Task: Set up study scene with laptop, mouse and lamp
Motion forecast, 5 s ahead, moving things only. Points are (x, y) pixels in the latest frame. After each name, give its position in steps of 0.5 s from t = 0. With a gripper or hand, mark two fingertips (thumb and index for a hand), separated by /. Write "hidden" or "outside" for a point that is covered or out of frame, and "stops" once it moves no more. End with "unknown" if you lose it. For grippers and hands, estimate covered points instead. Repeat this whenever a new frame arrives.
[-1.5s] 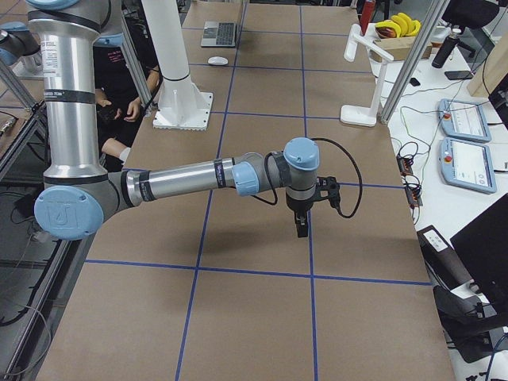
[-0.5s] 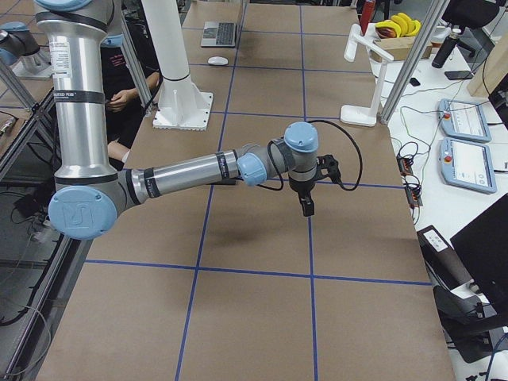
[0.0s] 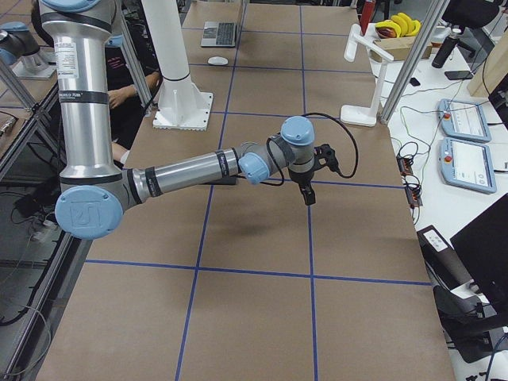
hand on the right: (109, 96)/(106, 104) (109, 95)/(106, 103) (110, 95)/(106, 102) (112, 100)/(108, 107) (118, 118)/(113, 127) stops
robot's left gripper: outside outside (249, 1)/(239, 2) (244, 4)/(233, 3) (248, 8)/(235, 7) (247, 13)/(234, 11) (247, 14)/(234, 11) (244, 13)/(232, 10) (239, 13)/(231, 10) (237, 12)/(234, 10) (238, 10)/(236, 9)

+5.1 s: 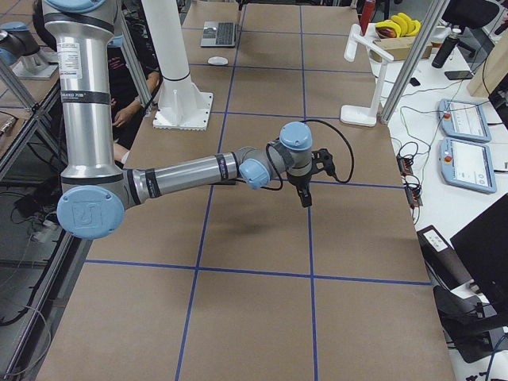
grey laptop: (223, 32) (225, 32) (228, 33) (245, 34) (261, 35) (276, 38) (277, 51) (279, 63) (283, 71) (285, 76) (293, 78)
hand on the right: (114, 119)/(112, 125) (112, 109)/(109, 116) (110, 99)/(107, 107) stops
robot's left gripper: (238, 10)/(236, 9) (238, 8)/(238, 8) (241, 5)/(241, 5) (252, 2)/(251, 2) outside outside (291, 19)/(290, 19) (296, 25)/(295, 25) (301, 35)/(300, 34) (304, 43)/(303, 43) (312, 45)/(310, 45)
robot's right gripper: (297, 183)/(305, 205) (298, 185)/(306, 206) (298, 185)/(306, 206) (297, 186)/(305, 207) (296, 186)/(304, 208) (296, 185)/(304, 206) (293, 186)/(300, 208) (289, 187)/(296, 208) stops

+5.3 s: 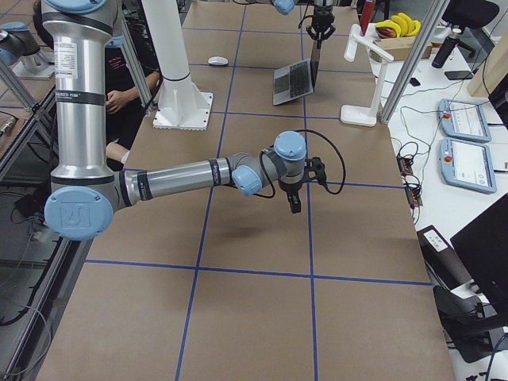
robot's left gripper: (317, 48)/(316, 48) (322, 55)/(321, 55) (321, 57)/(320, 57) (318, 61)/(317, 61) (318, 62)/(316, 62) (322, 56)/(310, 58) (321, 38)/(304, 41) (297, 26)/(285, 30) (281, 20)/(274, 26) (277, 21)/(271, 27) (277, 21)/(270, 28)
robot's right gripper: (288, 187)/(294, 209) (289, 177)/(294, 199) (291, 170)/(295, 193) (291, 170)/(296, 193) (291, 170)/(296, 193) (290, 168)/(295, 190) (280, 163)/(285, 185) (253, 157)/(254, 178) (227, 157)/(227, 176) (217, 166)/(218, 185) (219, 168)/(220, 187)

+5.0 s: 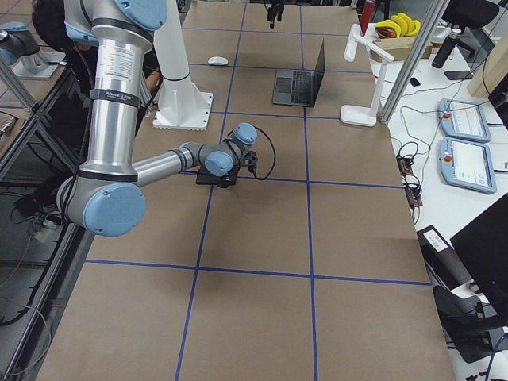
black mouse pad: (217, 175) (217, 175) (217, 175) (217, 175) (217, 175) (217, 175) (222, 174) (234, 170) (247, 167) (262, 156) (281, 130)
robot's left gripper: (277, 21)/(270, 28) (276, 21)/(269, 28) (277, 21)/(270, 28) (277, 21)/(270, 28) (277, 21)/(270, 28) (277, 21)/(269, 28) (276, 21)/(269, 28) (276, 21)/(269, 28) (276, 21)/(269, 28) (271, 21)/(267, 28) (260, 30)/(258, 37)
robot's right gripper: (219, 168)/(220, 186) (220, 172)/(220, 188) (220, 176)/(220, 185) (220, 179)/(220, 183) (220, 179)/(220, 185) (220, 178)/(220, 185) (220, 181)/(220, 182) (227, 178)/(227, 179) (242, 167)/(242, 168) (265, 148)/(265, 148) (285, 119)/(285, 120)

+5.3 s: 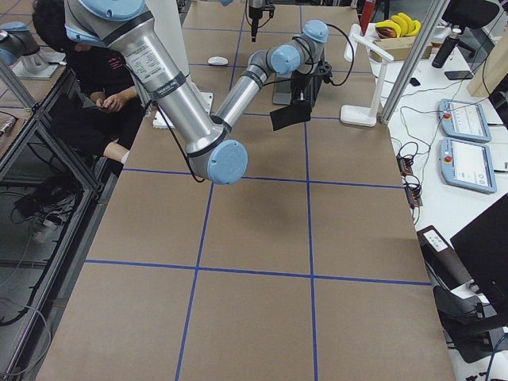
black mouse pad: (291, 116) (291, 122) (291, 129) stops
robot's left gripper: (253, 33)/(252, 41) (240, 39)/(238, 47) (233, 43)/(230, 51) (226, 47)/(223, 55) (223, 50)/(220, 59) (223, 53)/(220, 62) (220, 54)/(218, 62) (219, 54)/(217, 62) stops
robot's right gripper: (292, 105)/(292, 106) (302, 81)/(302, 82) (302, 72)/(302, 73) (299, 71)/(304, 79) (298, 66)/(307, 79) stops

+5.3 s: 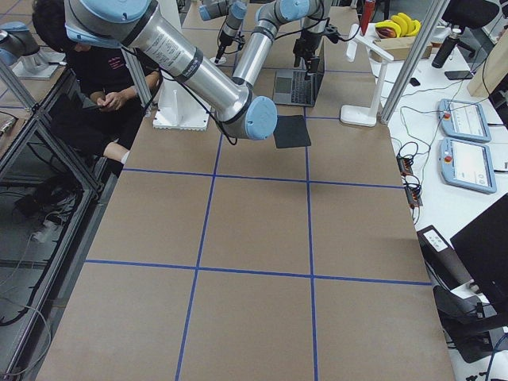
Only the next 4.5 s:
white computer mouse: (217, 60) (225, 60) (234, 60) (249, 61) (267, 63) (279, 73) (283, 89) (287, 99) (292, 108) (295, 117)
hand on the right: (105, 99)/(102, 108) (108, 103)/(106, 111) (112, 106)/(110, 113) (115, 112)/(114, 120) (118, 120)/(117, 127) (118, 120)/(118, 127) (118, 120)/(118, 127) (117, 116)/(115, 123) (115, 112)/(112, 118) (109, 103)/(106, 109)
robot's left gripper: (216, 57)/(214, 62) (216, 58)/(214, 62) (230, 57)/(229, 61) (250, 57)/(250, 60) (266, 59)/(266, 62) (278, 69)/(279, 72) (282, 85)/(283, 90) (288, 101)/(289, 107) (292, 104)/(294, 110) (292, 102)/(295, 110)
robot's right gripper: (296, 68)/(306, 80) (296, 69)/(306, 81) (294, 72)/(304, 84) (290, 78)/(300, 91) (290, 85)/(300, 98) (294, 91)/(304, 104) (298, 96)/(307, 111) (297, 100)/(306, 115) stops

